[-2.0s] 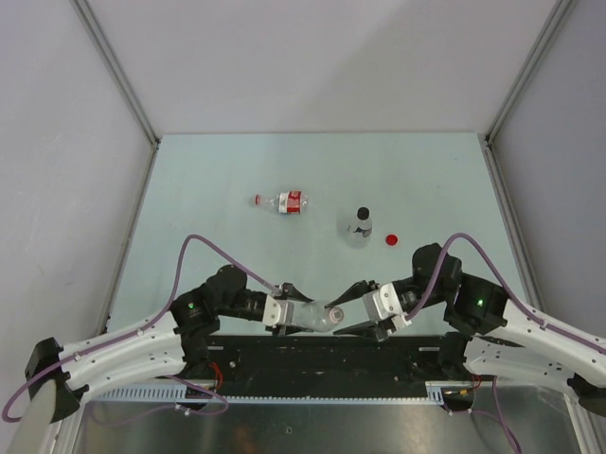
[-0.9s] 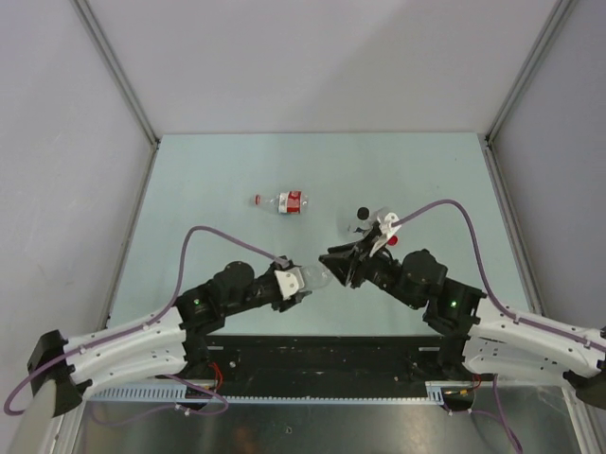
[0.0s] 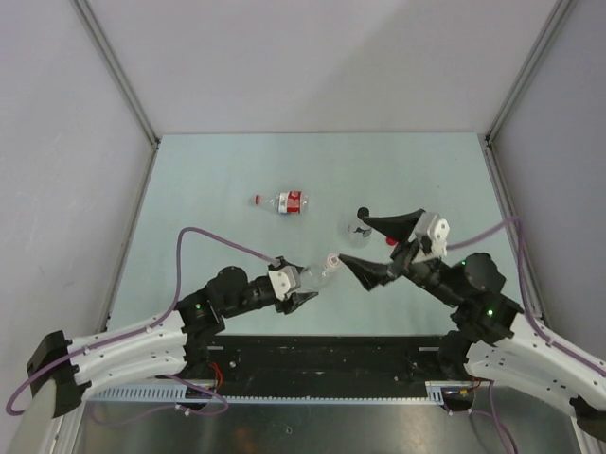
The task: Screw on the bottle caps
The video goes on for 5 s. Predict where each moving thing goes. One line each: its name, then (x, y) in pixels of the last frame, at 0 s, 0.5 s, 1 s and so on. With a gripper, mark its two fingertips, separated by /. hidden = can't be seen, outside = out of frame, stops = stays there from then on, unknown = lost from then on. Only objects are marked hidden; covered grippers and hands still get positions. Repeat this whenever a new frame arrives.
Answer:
clear bottle with white cap: (313, 277) (313, 308) (314, 319) (315, 321) (313, 323) (305, 297) (305, 275) (305, 254) (304, 245) (318, 304) (317, 323)
robot's left gripper: (310, 271)/(318, 291) (316, 299)/(313, 322) (319, 312)/(311, 334) (320, 311)/(312, 334) (319, 314)/(311, 337) (309, 287)/(310, 310) (305, 271)/(313, 289) (298, 259)/(310, 274) (292, 251)/(307, 263) (317, 298)/(316, 319) (321, 322)/(312, 342)
robot's right gripper: (339, 253)/(361, 219) (349, 323)/(345, 277) (338, 333)/(325, 297) (335, 340)/(323, 313) (325, 326)/(323, 321) (312, 287)/(313, 278) (314, 258)/(319, 251) (330, 242)/(336, 239) (339, 238)/(366, 225) (341, 308)/(347, 266) (341, 332)/(333, 289)

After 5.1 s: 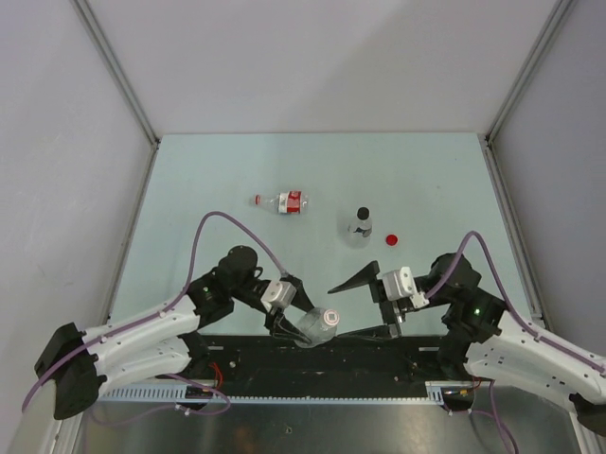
clear bottle with white cap: (317, 327) (317, 327) (315, 327) (312, 281) (305, 241) (304, 253) (310, 260) (307, 263) (303, 267) stops
robot's left gripper: (322, 320)/(312, 341) (322, 320)/(312, 340) (321, 318)/(313, 339) (310, 272)/(316, 292) (297, 244)/(311, 258) (289, 255)/(305, 263) (302, 261)/(317, 269) (292, 262)/(319, 274) (280, 246)/(310, 253) (248, 247)/(278, 248) (240, 249)/(268, 250)
robot's right gripper: (338, 334)/(328, 293) (333, 340)/(322, 305) (324, 322)/(322, 315) (321, 260)/(326, 252) (333, 242)/(334, 242) (345, 244)/(374, 237) (383, 244)/(413, 243) (391, 245)/(423, 246) (396, 245)/(429, 248) (406, 237)/(437, 248) (399, 230)/(414, 236)

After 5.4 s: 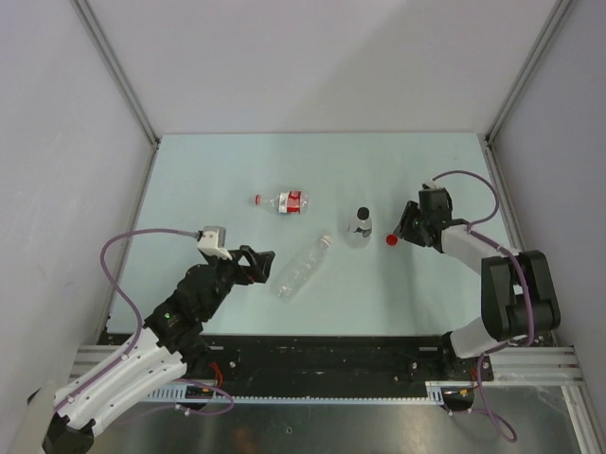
red bottle cap: (391, 240) (390, 235) (386, 226) (366, 217) (338, 251) (333, 262) (332, 263) (331, 264) (329, 256) hidden hidden
robot's left gripper: (244, 250)/(272, 252) (245, 250)/(273, 252) (261, 248)/(287, 256) (314, 231)/(325, 250) (334, 251)/(335, 264) (337, 258)/(335, 267) (337, 260)/(335, 266) (335, 263)/(334, 268) (331, 253)/(334, 257) (347, 272)/(355, 276) (345, 287)/(353, 292)
robot's right gripper: (396, 232)/(406, 236) (397, 234)/(399, 235) (394, 222)/(394, 222) (362, 217)/(362, 217) (335, 249)/(335, 249) (332, 254)/(332, 254) (331, 255)/(331, 255) (333, 259)/(334, 244) (362, 242)/(382, 219) (403, 232)/(431, 236) (418, 238)/(447, 246)

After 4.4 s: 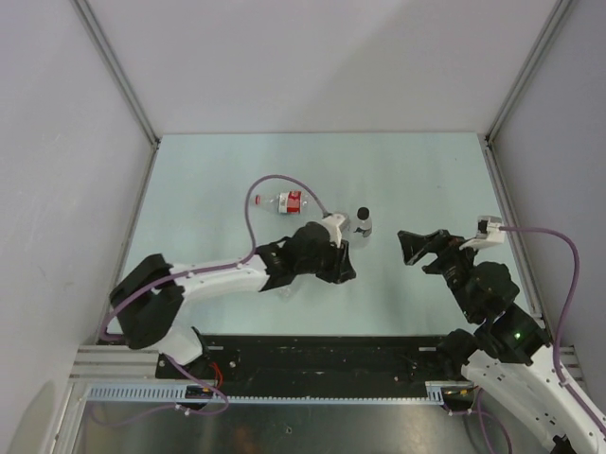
red-labelled bottle: (284, 201) (284, 201) (284, 201) (284, 201) (284, 201) (284, 201) (284, 199) (287, 189) (283, 188) (281, 177) (323, 244)
robot's left gripper: (347, 271)/(354, 274) (345, 286)/(354, 291) (336, 285)/(360, 301) (331, 241)/(363, 254) (275, 231)/(299, 213) (280, 227)/(295, 205) (281, 213)/(293, 191) (288, 198)/(294, 189) (282, 197)/(290, 189) (273, 185)/(284, 183) (312, 242)/(316, 255)
robot's right gripper: (401, 231)/(429, 235) (417, 237)/(447, 245) (422, 239)/(453, 248) (427, 239)/(457, 248) (426, 240)/(456, 249) (427, 241)/(458, 249) (431, 239)/(462, 249) (447, 238)/(475, 251) (448, 239)/(476, 252) (434, 239)/(462, 246) (352, 254)/(370, 234)

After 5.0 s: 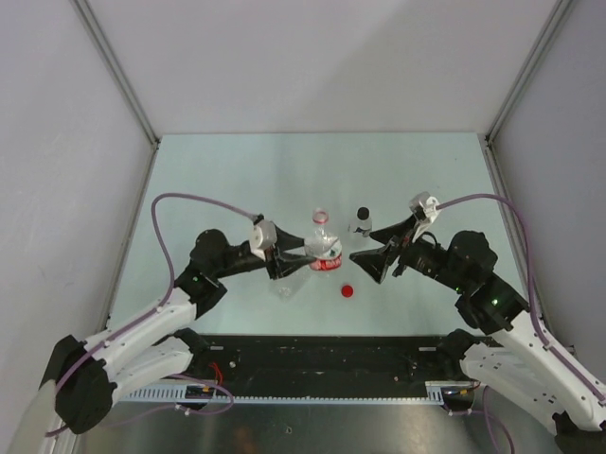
red-labelled bottle: (324, 246) (332, 274) (336, 271) (336, 266) (333, 263) (332, 264) (307, 258) (284, 247) (276, 245) (275, 246) (281, 252)
robot's left gripper: (312, 243)/(316, 256) (320, 269)/(321, 283) (321, 269)/(323, 283) (324, 260)/(330, 289) (333, 259)/(337, 281) (338, 276)/(338, 277) (313, 268)/(313, 269) (290, 252)/(290, 253) (280, 252)/(281, 252) (282, 255)/(283, 255) (284, 257)/(285, 258)
robot's right gripper: (351, 254)/(370, 234) (325, 255)/(340, 229) (328, 241)/(332, 235) (344, 231)/(349, 225) (344, 231)/(348, 225) (344, 233)/(349, 226) (368, 232)/(389, 222) (339, 283)/(366, 275) (337, 292)/(357, 287) (342, 291)/(358, 288) (344, 289)/(353, 287)

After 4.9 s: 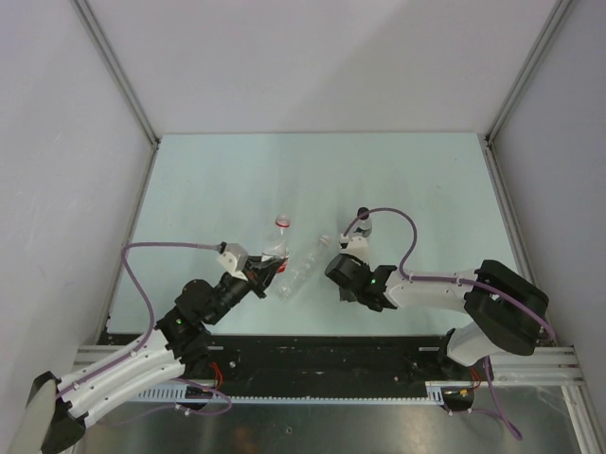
red-labelled bottle: (276, 247) (297, 269) (312, 282) (315, 283) (317, 284) (318, 285) (319, 281) (322, 277) (323, 274) stops
red bottle cap: hidden hidden (359, 268) (350, 274) (348, 271) (349, 269) (350, 266) (348, 259) (346, 252) stops
robot's left gripper: (283, 256)/(284, 256) (305, 276)/(306, 276) (316, 287)/(316, 288) (318, 288)/(318, 289) (319, 291)/(319, 293) (319, 291)/(319, 292) (320, 290)/(321, 291) (323, 287)/(323, 288) (324, 283)/(324, 284) stops
robot's right gripper: (344, 289)/(354, 287) (344, 266)/(352, 263) (358, 276)/(361, 267) (348, 276)/(350, 268) (348, 273)/(350, 264) (345, 273)/(348, 265) (344, 274)/(347, 265) (347, 259)/(351, 251) (343, 251)/(347, 242) stops

